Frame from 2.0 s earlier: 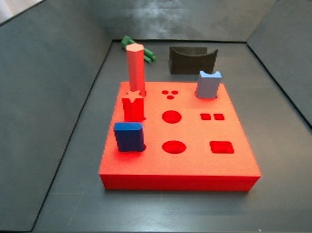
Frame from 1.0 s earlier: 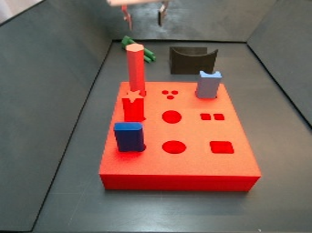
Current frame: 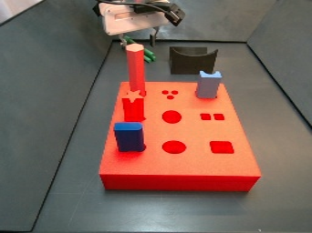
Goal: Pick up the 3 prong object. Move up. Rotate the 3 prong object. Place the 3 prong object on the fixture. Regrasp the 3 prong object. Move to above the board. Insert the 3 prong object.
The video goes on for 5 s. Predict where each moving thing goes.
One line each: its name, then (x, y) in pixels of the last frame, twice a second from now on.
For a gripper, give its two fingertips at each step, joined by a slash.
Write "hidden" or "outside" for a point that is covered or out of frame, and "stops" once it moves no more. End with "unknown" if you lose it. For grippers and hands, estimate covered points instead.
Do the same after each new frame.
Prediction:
green three-prong peg: (137, 49) (137, 49) (137, 49) (138, 49) (138, 49) (138, 49) (138, 36) (139, 25) (139, 22) stops
gripper: (152, 47)/(129, 53) (151, 51)/(128, 56) (150, 52)/(128, 57) (144, 53)/(134, 56) (145, 54)/(135, 57) (145, 53)/(135, 55) (145, 40)/(135, 42) (147, 30)/(135, 32) (147, 27)/(134, 29) stops

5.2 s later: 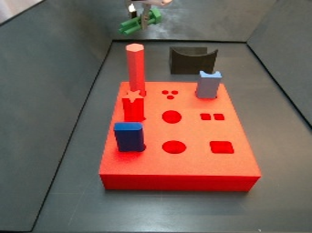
green three-prong peg: (141, 21) (142, 22) (142, 22) (143, 23) (143, 24) (143, 25) (142, 26) (140, 26) (139, 32) (139, 43) (140, 49)
gripper: (146, 29)/(136, 27) (144, 30)/(138, 26) (142, 30)/(140, 26) (140, 30)/(142, 26) (138, 30)/(144, 26) (136, 30)/(145, 26) (135, 29)/(147, 27) (134, 28)/(147, 28) (134, 33)/(146, 33) (135, 48)/(146, 48) (130, 59)/(152, 58)

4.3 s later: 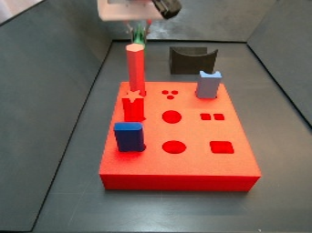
green three-prong peg: (139, 40) (139, 47) (140, 53) (140, 59) stops
gripper: (134, 43)/(146, 43) (135, 56)/(146, 55) (129, 55)/(154, 53) (128, 39)/(155, 37) (126, 27)/(154, 24) (128, 33)/(152, 26) (131, 34)/(149, 25) (135, 35)/(145, 25) (140, 35)/(141, 25) (145, 34)/(136, 25) (149, 33)/(132, 26)

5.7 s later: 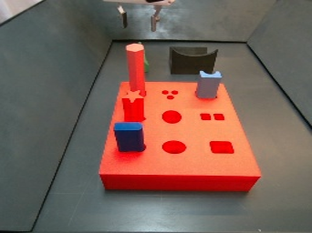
green three-prong peg: (140, 59) (140, 59) (140, 59) (140, 59) (140, 56) (139, 45) (137, 28) (136, 9) (145, 6) (161, 14) (176, 15)
gripper: (153, 31)/(128, 28) (154, 29)/(127, 30) (153, 40)/(126, 40) (153, 54)/(128, 54) (147, 60)/(135, 60) (147, 47)/(135, 47) (147, 32)/(135, 32) (147, 12)/(134, 13) (150, 6)/(136, 7) (167, 17)/(152, 18) (185, 23)/(170, 25)

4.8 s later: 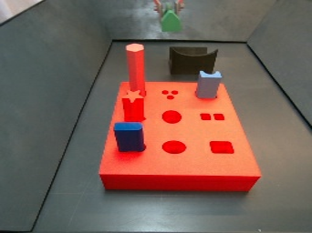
green three-prong peg: (170, 18) (185, 10) (199, 2) (200, 0) (199, 6) (197, 25) (197, 47) stops
gripper: (178, 21)/(163, 23) (194, 23)/(179, 25) (207, 7)/(192, 9) (207, 6)/(191, 7) (206, 9)/(191, 10) (202, 38)/(189, 37) (201, 56)/(188, 56) (210, 55)/(181, 54) (216, 33)/(184, 33) (223, 13)/(189, 12) outside

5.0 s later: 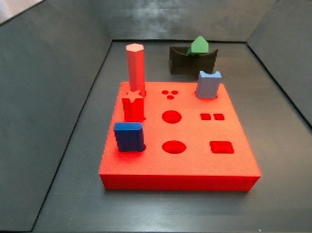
green three-prong peg: (197, 48) (197, 48) (197, 48) (197, 48) (197, 48) (197, 48) (197, 48) (197, 48) hidden hidden (205, 21)
gripper: outside outside outside outside outside outside (220, 5)/(185, 3) (215, 32)/(183, 32) (211, 53)/(181, 54) (206, 49)/(192, 49) (214, 23)/(199, 23)

